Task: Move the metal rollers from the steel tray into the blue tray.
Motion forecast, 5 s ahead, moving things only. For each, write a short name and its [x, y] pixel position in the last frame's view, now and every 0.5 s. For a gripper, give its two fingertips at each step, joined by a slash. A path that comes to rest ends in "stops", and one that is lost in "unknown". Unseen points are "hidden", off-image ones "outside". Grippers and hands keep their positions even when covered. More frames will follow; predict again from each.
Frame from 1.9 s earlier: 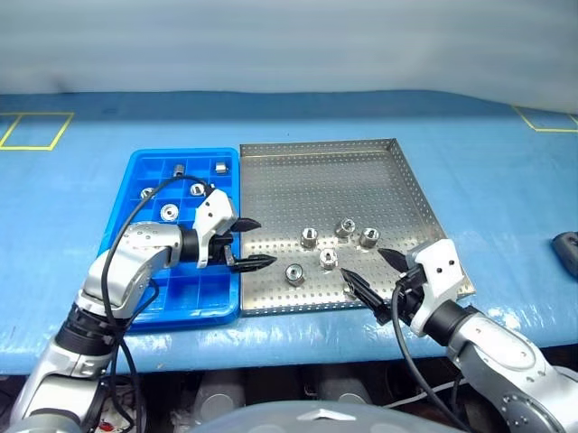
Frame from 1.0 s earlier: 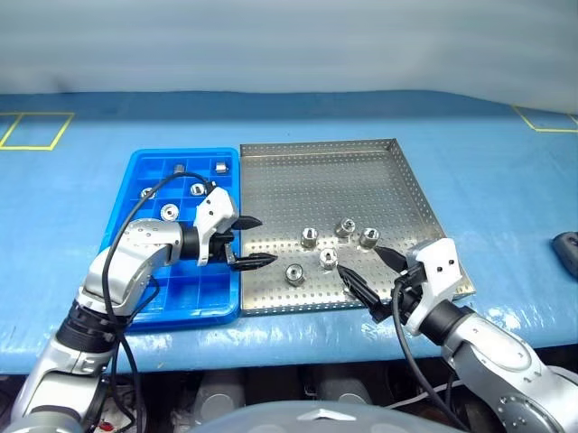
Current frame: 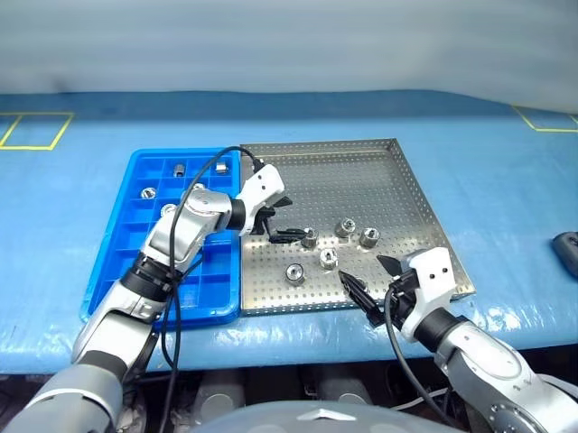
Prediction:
metal roller: [309, 238] [306, 237] [300, 230] [284, 206] [199, 185] [165, 207] [163, 225] hidden [132, 237] [131, 238] hidden
metal roller: [294, 275] [293, 274] [292, 274] [291, 274] [303, 275] [310, 276] [310, 276] [304, 276] [295, 275] [289, 276] [264, 220]
metal roller: [328, 260] [326, 259] [327, 259] [328, 260] hidden hidden hidden [342, 264] [332, 261] stops
metal roller: [345, 228] [342, 227] [341, 227] [340, 227] [358, 231] [366, 235] [366, 235] [358, 232] [345, 228] stops
metal roller: [368, 238] [367, 237] [366, 237] [364, 236] [381, 243] [389, 247] [391, 248] hidden [364, 235] [363, 235] hidden
left gripper: [293, 202]/[308, 235] [301, 212]/[315, 240] [298, 213]/[309, 236] [285, 194]/[296, 214] [194, 180]/[213, 187] [156, 205]/[177, 207] [167, 209]/[197, 215] [254, 190]/[277, 221] [285, 234]/[291, 271] [295, 261]/[296, 288] [265, 209]/[277, 225]
right gripper: [339, 270]/[377, 256] [338, 269]/[377, 256] [337, 265]/[376, 253] [329, 259]/[367, 244] [276, 264]/[306, 235] [262, 270]/[289, 237] [273, 269]/[301, 239] [306, 266]/[338, 241] [315, 277]/[350, 256] [316, 278]/[353, 258] [301, 269]/[335, 244]

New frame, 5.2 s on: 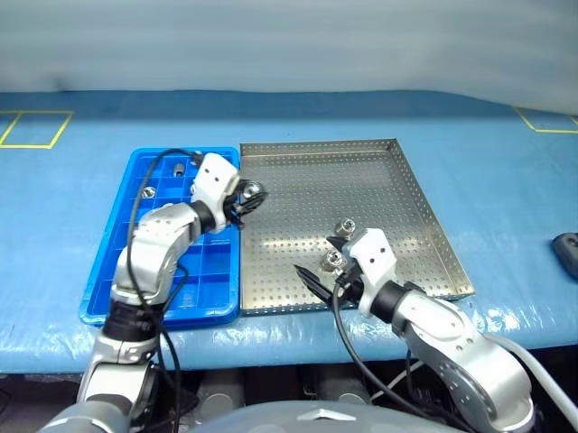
metal roller: hidden hidden [172, 216] [161, 222] [146, 229] [135, 235] [133, 237] [133, 237] [138, 234] hidden [217, 202]
metal roller: [252, 192] [197, 216] [183, 241] [176, 249] [167, 257] [159, 263] [157, 264] [157, 264] [162, 262] hidden [230, 233]
metal roller: [331, 261] hidden hidden hidden hidden [330, 261] [327, 261] [322, 252] [288, 208] [208, 215] [163, 245]
metal roller: [345, 228] [367, 235] [375, 239] [365, 235] [352, 231] [343, 227] [340, 226] [341, 227] [350, 230] [377, 240] [417, 261]
metal roller: hidden [390, 247] [399, 252] [389, 247] [376, 242] [367, 237] [365, 236] [365, 236] [373, 240] [400, 253] [440, 279]
metal roller: hidden hidden hidden hidden hidden [355, 288] [353, 287] [352, 287] hidden [371, 300] hidden
left gripper: [250, 181]/[267, 193] [189, 207]/[213, 214] [175, 233]/[201, 237] [218, 228]/[241, 242] [273, 221]/[292, 246] [313, 225]/[327, 257] [326, 244]/[334, 275] [327, 241]/[334, 261] [290, 196]/[303, 212] [203, 203]/[224, 215] [154, 234]/[179, 239]
right gripper: [294, 264]/[326, 238] [262, 263]/[287, 229] [256, 270]/[278, 233] [279, 271]/[307, 240] [309, 272]/[343, 248] [329, 273]/[368, 256] [335, 273]/[374, 256] [328, 271]/[367, 250] [299, 262]/[331, 234] [262, 268]/[284, 231] [242, 283]/[259, 239]

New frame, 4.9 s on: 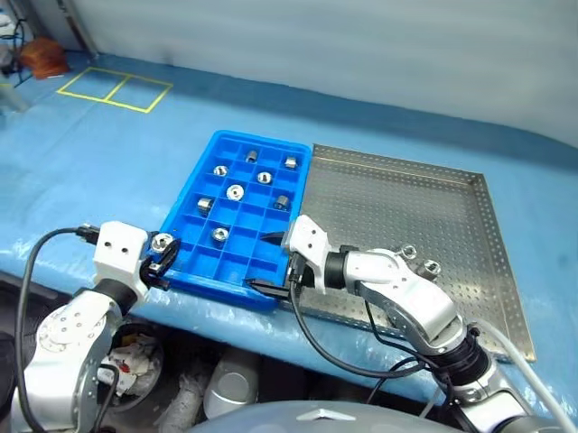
metal roller: [205, 205] [248, 196] [247, 196] [222, 200] [203, 205] [200, 206] [200, 206] [200, 206] hidden [140, 232] [134, 235]
metal roller: [219, 235] [258, 228] [257, 228] [234, 231] [218, 235] [215, 236] [216, 236] [215, 235] hidden hidden [158, 262]
metal roller: [163, 244] [173, 235] [195, 222] [198, 230] [186, 232] [177, 234] [171, 243] hidden hidden [118, 292] [114, 297]
metal roller: [406, 253] [445, 281] [446, 282] [421, 264] [403, 253] [399, 250] [400, 251] [398, 250] hidden [347, 228] [341, 226]
metal roller: [428, 270] [469, 303] [470, 304] [446, 283] [427, 269] [423, 266] [424, 267] [423, 266] hidden [370, 238] [365, 236]
metal roller: hidden hidden hidden hidden hidden hidden hidden hidden [371, 300] [356, 290] [352, 288]
left gripper: [154, 234]/[179, 240] [167, 223]/[191, 229] [189, 211]/[212, 219] [190, 220]/[214, 227] [178, 223]/[202, 229] [170, 224]/[193, 230] [165, 230]/[194, 236] [187, 213]/[226, 229] [266, 189]/[291, 217] [307, 188]/[329, 217] [324, 201]/[345, 232]
right gripper: [244, 281]/[260, 237] [241, 284]/[258, 241] [247, 279]/[268, 238] [255, 275]/[277, 237] [254, 274]/[276, 235] [251, 275]/[273, 236] [252, 276]/[274, 237] [264, 272]/[289, 236] [310, 253]/[345, 227] [342, 256]/[385, 240] [337, 257]/[379, 241]

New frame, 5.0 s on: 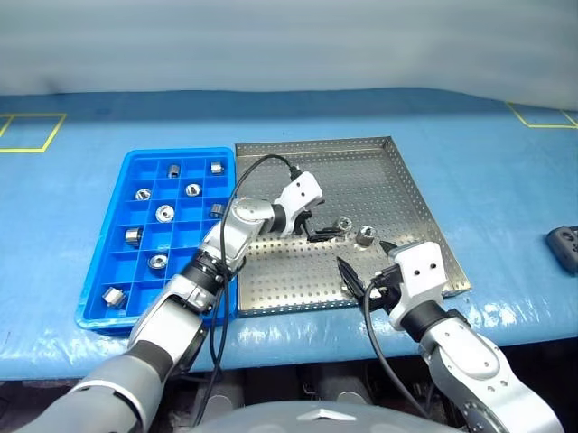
metal roller: [341, 226] [341, 226] [337, 225] [338, 225] [331, 207] [314, 192] [301, 190] [306, 193] [318, 200] [327, 206] [330, 206]
metal roller: [365, 236] [363, 236] [360, 234] [356, 228] [349, 206] [332, 189] [320, 182] [325, 184] [339, 191] [349, 197] [352, 199]
left gripper: [324, 201]/[345, 232] [334, 206]/[356, 231] [336, 212]/[351, 237] [338, 215]/[347, 235] [328, 197]/[341, 215] [308, 184]/[326, 198] [294, 182]/[316, 193] [298, 187]/[321, 197] [311, 193]/[334, 205] [320, 198]/[343, 212] [324, 198]/[347, 213]
right gripper: [337, 257]/[379, 241] [338, 256]/[382, 242] [340, 257]/[383, 242] [337, 257]/[380, 243] [328, 243]/[372, 227] [353, 223]/[375, 221] [368, 211]/[375, 200] [368, 202]/[370, 168] [356, 199]/[359, 164] [353, 200]/[355, 166] [351, 203]/[352, 177]

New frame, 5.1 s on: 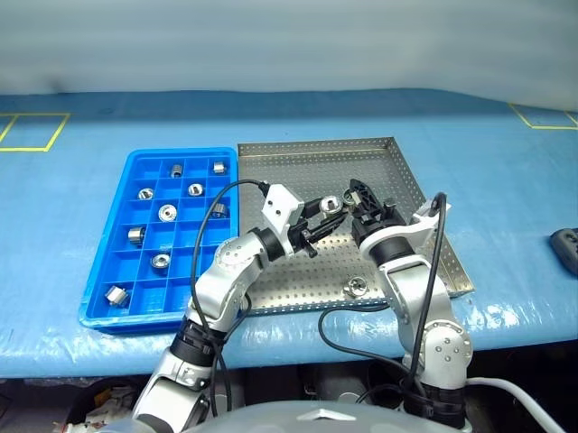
metal roller: [136, 235] [136, 235] [136, 235] [136, 235] [136, 235] [143, 232] [154, 226] [152, 226] [150, 227] hidden [165, 220]
metal roller: [161, 262] [161, 262] [161, 262] [161, 262] [161, 262] hidden hidden hidden hidden hidden [185, 249]
metal roller: [117, 295] [117, 295] [117, 295] [117, 295] [117, 295] [122, 291] [130, 284] [129, 285] [127, 286] hidden hidden
metal roller: [331, 207] [331, 208] [331, 214] [331, 218] [319, 209] [274, 198] [217, 195] [203, 217] [203, 227] [206, 234] [216, 231]
metal roller: [352, 199] [352, 200] [351, 206] [355, 212] [369, 216] [354, 214] [315, 212] [308, 216] [310, 219] [289, 221] [257, 235]
left gripper: [324, 198]/[348, 213] [324, 200]/[348, 214] [325, 206]/[349, 220] [326, 209]/[348, 225] [313, 201]/[336, 215] [265, 193]/[289, 202] [206, 192]/[231, 197] [192, 216]/[216, 218] [184, 219]/[223, 221] [174, 191]/[217, 193] [163, 204]/[204, 211]
right gripper: [350, 204]/[351, 180] [350, 204]/[351, 180] [346, 206]/[348, 184] [349, 211]/[350, 192] [363, 214]/[364, 198] [347, 213]/[348, 197] [308, 213]/[305, 196] [301, 216]/[298, 201] [303, 219]/[299, 205] [278, 225]/[278, 210] [242, 240]/[256, 225]

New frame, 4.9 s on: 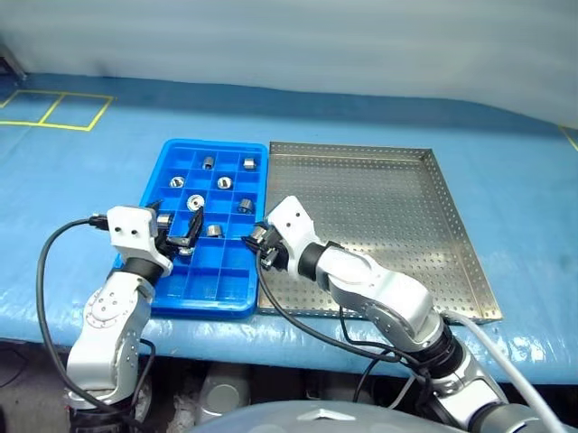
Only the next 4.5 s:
metal roller: [163, 221] [170, 217] [173, 216] hidden [134, 236] [131, 237] [134, 236] [136, 235] [139, 233] [146, 230]
metal roller: [184, 250] [189, 247] [192, 246] hidden hidden hidden hidden [161, 262] hidden hidden
metal roller: [215, 231] [219, 230] [221, 229] [210, 233] hidden [185, 242] [187, 242] [189, 241] [188, 241] hidden
metal roller: [258, 235] [251, 236] [247, 252] [238, 261] [218, 266] hidden hidden hidden hidden [228, 262]
metal roller: hidden hidden hidden [370, 300] [355, 290] [354, 290] [355, 290] [359, 288] [340, 261] [314, 228]
left gripper: [161, 200]/[202, 207] [174, 217]/[213, 231] [181, 223]/[219, 243] [216, 193]/[247, 218] [266, 204]/[291, 235] [276, 222]/[298, 256] [283, 225]/[305, 259] [284, 219]/[308, 252] [255, 203]/[285, 232] [216, 188]/[252, 210]
right gripper: [243, 239]/[257, 225] [238, 244]/[250, 228] [221, 253]/[243, 228] [270, 220]/[304, 198] [324, 250]/[363, 248] [332, 278]/[370, 279] [331, 289]/[368, 285] [348, 290]/[367, 281] [328, 263]/[349, 252] [298, 230]/[322, 217]

